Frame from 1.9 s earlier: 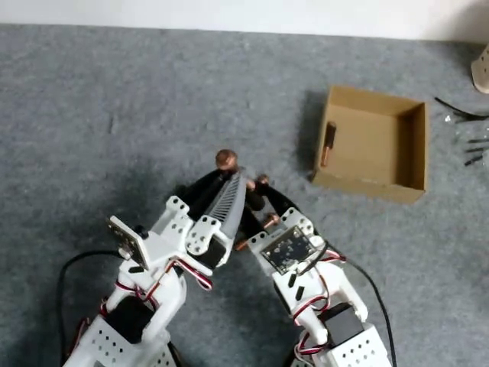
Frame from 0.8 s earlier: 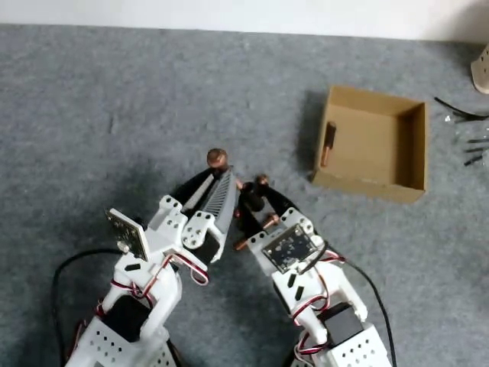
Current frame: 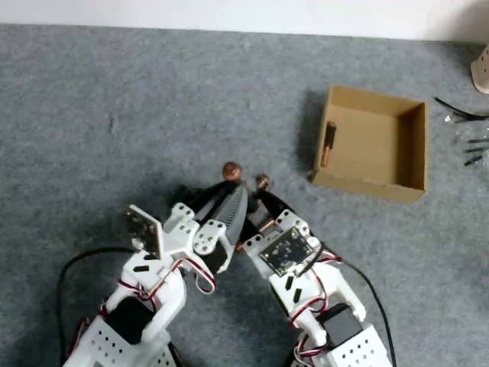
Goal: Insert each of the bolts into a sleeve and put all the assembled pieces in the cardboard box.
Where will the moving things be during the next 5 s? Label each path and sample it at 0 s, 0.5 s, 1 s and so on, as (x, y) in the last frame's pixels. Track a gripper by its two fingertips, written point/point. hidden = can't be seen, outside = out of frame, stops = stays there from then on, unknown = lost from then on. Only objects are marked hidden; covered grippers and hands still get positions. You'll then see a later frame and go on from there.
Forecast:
copper bolt: (235, 186) (245, 193) (256, 200) (264, 200) (281, 188) (303, 182) (312, 177) (315, 150) (330, 154) (335, 154) (335, 154)
black sleeve: (251, 203) (253, 203) (256, 202) (263, 199) (281, 188) (302, 182) (311, 176) (314, 148) (330, 151) (337, 152) (337, 152)
left gripper: (231, 182)/(244, 182) (224, 177)/(247, 179) (216, 172)/(249, 176) (211, 169)/(248, 173) (194, 164)/(210, 164) (184, 177)/(189, 176) (165, 187)/(171, 187) (148, 191)/(154, 191) stops
right gripper: (240, 200)/(257, 191) (243, 198)/(259, 190) (246, 196)/(262, 188) (250, 193)/(267, 184) (271, 181)/(289, 176) (294, 174)/(312, 171) (302, 169)/(320, 167) (306, 144)/(324, 142) (329, 149)/(346, 151) (337, 151)/(366, 156) (295, 175)/(324, 176)

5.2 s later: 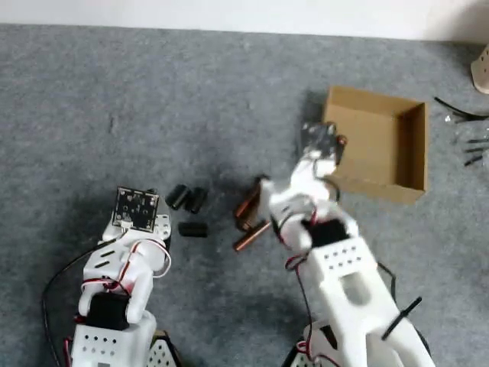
copper bolt: (257, 232) (257, 232) (257, 232) (263, 238) (268, 242) (271, 240) (276, 240) (279, 241) (280, 242) (283, 241) (285, 240)
left gripper: (148, 191)/(154, 191) (148, 191)/(154, 191) (148, 191)/(154, 191) (148, 191)/(154, 191) (148, 191)/(154, 191) (148, 191)/(154, 191) (148, 191)/(154, 191) (148, 191)/(154, 191) (148, 191)/(154, 191) (149, 191)/(155, 191) (155, 191)/(167, 193)
right gripper: (278, 184)/(307, 183) (253, 215)/(282, 213) (251, 226)/(277, 226) (261, 228)/(278, 230) (267, 228)/(279, 230) (269, 227)/(281, 229) (274, 226)/(286, 229) (274, 227)/(292, 229) (275, 227)/(290, 228) (278, 226)/(289, 226) (280, 226)/(291, 226)

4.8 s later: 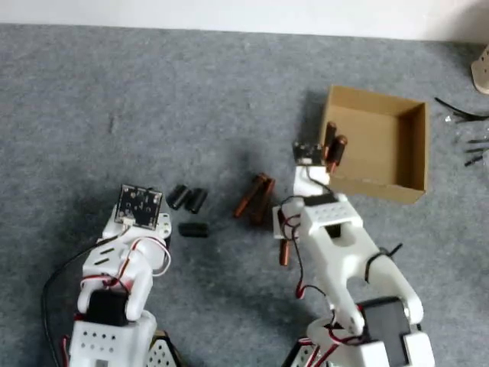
copper bolt: (285, 240) (285, 240) (285, 240) (285, 240) (285, 240) (286, 239) (291, 235) (287, 217) (274, 189) (268, 176) (268, 183)
black sleeve: (177, 196) hidden hidden hidden hidden hidden hidden hidden hidden (222, 204) (237, 216)
left gripper: (149, 191)/(156, 191) (164, 191)/(184, 196) (165, 192)/(186, 198) (166, 193)/(188, 200) (169, 193)/(188, 200) (171, 193)/(185, 200) (162, 194)/(177, 200) (171, 194)/(187, 201) (196, 193)/(212, 202) (218, 196)/(234, 206) (236, 207)/(248, 219)
right gripper: (280, 226)/(291, 226) (280, 226)/(291, 226) (280, 226)/(291, 226) (280, 226)/(291, 226) (280, 226)/(291, 226) (282, 225)/(292, 225) (288, 221)/(298, 222) (282, 204)/(294, 205) (268, 179)/(282, 180) (260, 167)/(276, 168) (262, 173)/(279, 175)

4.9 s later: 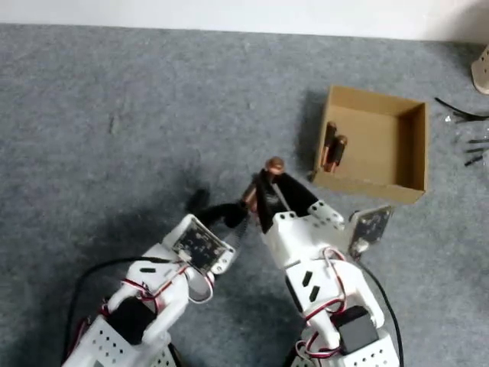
copper bolt: (270, 181) (261, 188) (263, 188) (264, 187) (262, 190) (259, 193) (252, 197) (213, 188) (208, 188) hidden hidden
black sleeve: (236, 215) (239, 221) (237, 227) (236, 228) (237, 221) (239, 213) (240, 208) (212, 189) (209, 186) hidden hidden
left gripper: (235, 206)/(248, 217) (239, 211)/(251, 224) (238, 217)/(250, 229) (238, 219)/(249, 229) (237, 212)/(249, 223) (238, 204)/(251, 217) (238, 198)/(251, 212) (208, 180)/(225, 187) (205, 176)/(223, 184) (286, 150)/(297, 161) (317, 143)/(328, 156)
right gripper: (264, 172)/(280, 174) (256, 178)/(272, 180) (257, 177)/(274, 179) (258, 177)/(274, 179) (256, 180)/(273, 182) (254, 184)/(271, 186) (246, 188)/(264, 190) (255, 186)/(291, 177) (306, 183)/(344, 185) (350, 192)/(387, 204) (361, 194)/(397, 209)

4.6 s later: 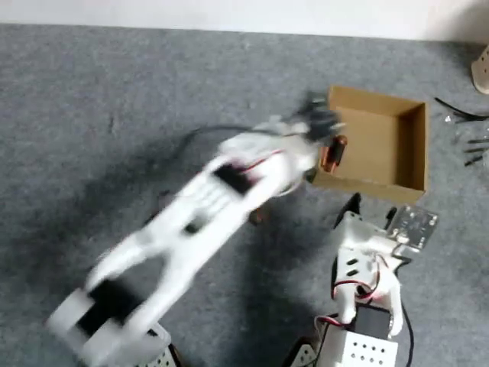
left gripper: (306, 144)/(315, 155) (320, 143)/(332, 156) (334, 141)/(349, 156) (305, 122)/(332, 134) (212, 77)/(263, 78) (153, 75)/(211, 72) (143, 140)/(185, 144) (136, 184)/(167, 189) (132, 190)/(163, 192) (128, 188)/(159, 188) (128, 188)/(159, 187)
right gripper: (358, 194)/(394, 209) (361, 194)/(398, 209) (365, 193)/(401, 209) (368, 193)/(403, 209) (368, 192)/(403, 208) (368, 192)/(403, 208) (368, 192)/(403, 207) (365, 191)/(402, 206) (345, 192)/(381, 202) (301, 201)/(338, 199) (238, 216)/(273, 195)

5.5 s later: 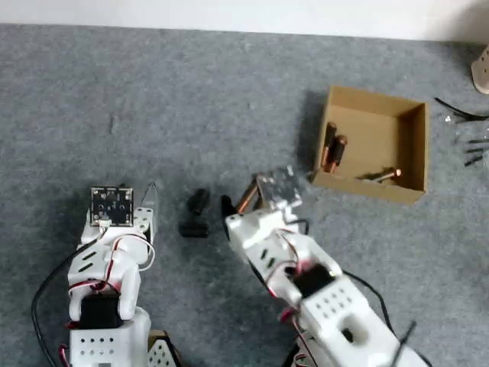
right gripper: (225, 197)/(261, 182) (235, 204)/(267, 191) (243, 207)/(271, 196) (244, 206)/(272, 196) (239, 206)/(268, 195) (216, 206)/(249, 195) (202, 206)/(236, 200) (191, 206)/(223, 203) (189, 203)/(214, 201) (193, 200)/(212, 199) (201, 199)/(218, 199)

